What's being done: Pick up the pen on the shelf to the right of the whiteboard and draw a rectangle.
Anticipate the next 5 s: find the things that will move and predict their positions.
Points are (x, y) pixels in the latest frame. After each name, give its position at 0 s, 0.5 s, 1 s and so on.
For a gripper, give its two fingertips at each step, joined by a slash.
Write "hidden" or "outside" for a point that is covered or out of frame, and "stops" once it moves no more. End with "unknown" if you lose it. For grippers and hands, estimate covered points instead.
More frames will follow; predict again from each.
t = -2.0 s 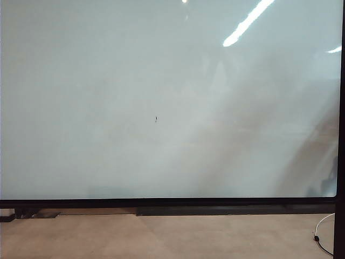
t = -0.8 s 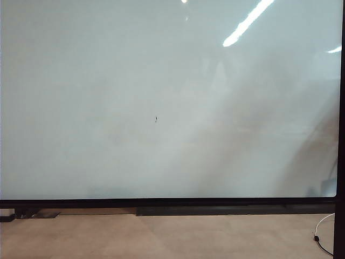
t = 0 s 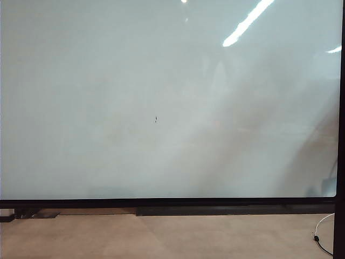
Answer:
white marker pen with black tip: hidden hidden hidden hidden (259, 22) (199, 49) (178, 79) (167, 102) (159, 104) (168, 105) (175, 106)
robot's right gripper: outside outside outside outside (264, 17)/(268, 16) (196, 41)/(198, 41) (187, 70)/(188, 68) (169, 90)/(170, 88) (161, 93)/(162, 90) (173, 95)/(174, 92) (181, 97)/(182, 95)

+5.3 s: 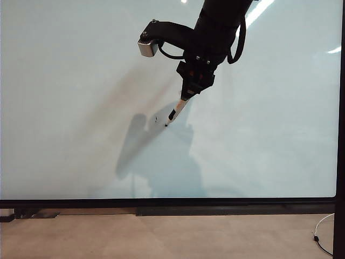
white marker pen with black tip: (180, 106) (178, 102) (178, 91) (180, 77) (181, 65) (182, 57) (185, 49) (188, 56) (191, 67) (194, 72) (194, 71)
robot's right gripper: (182, 96)/(183, 93) (181, 91)/(182, 89) (182, 81)/(183, 78) (186, 66)/(187, 63) (188, 51)/(189, 48) (182, 46)/(183, 44) (181, 30)/(184, 30) (189, 59)/(192, 60) (201, 63)/(203, 64) (205, 64)/(207, 65) (203, 66)/(205, 66)

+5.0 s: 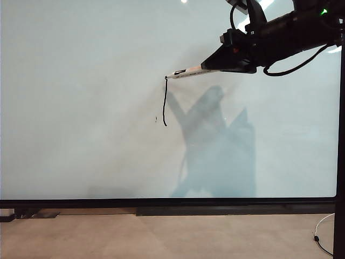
white marker pen with black tip: (194, 71) (197, 72) (196, 76) (202, 75) (212, 74) (230, 73) (237, 76) (217, 97) (195, 115) (190, 116) (191, 122)
robot's right gripper: (204, 66)/(206, 66) (203, 69)/(205, 70) (205, 71)/(207, 72) (215, 66)/(217, 66) (221, 69)/(223, 69) (244, 67)/(246, 68) (251, 66)/(253, 66) (219, 89)/(221, 90) (202, 111)/(204, 112) (197, 113)/(200, 113) (197, 122)/(199, 122)

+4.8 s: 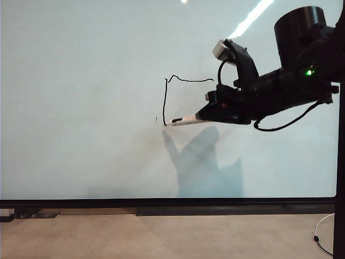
white marker pen with black tip: (190, 120) (191, 124) (187, 121) (187, 121) (192, 121) (207, 121) (218, 120) (231, 120) (242, 115) (248, 96) (248, 115)
robot's right gripper: (197, 118)/(200, 118) (198, 122)/(200, 122) (195, 117)/(197, 118) (196, 119)/(198, 119) (200, 119)/(203, 120) (218, 117)/(220, 117) (229, 115)/(232, 115) (242, 113)/(244, 113) (253, 110)/(256, 110) (253, 79)/(255, 77) (250, 103)/(250, 101)

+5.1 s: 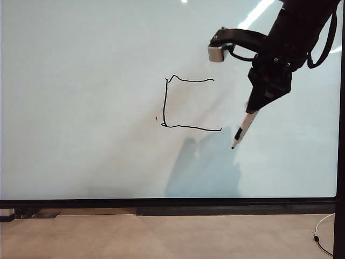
white marker pen with black tip: (247, 123) (230, 111) (231, 105) (233, 91) (235, 67) (236, 56) (266, 1) hidden hidden (343, 27) (344, 69)
robot's right gripper: (248, 109)/(248, 107) (231, 101)/(231, 98) (230, 93)/(230, 91) (232, 81)/(233, 79) (236, 54)/(237, 52) (235, 45)/(236, 43) outside outside outside outside outside

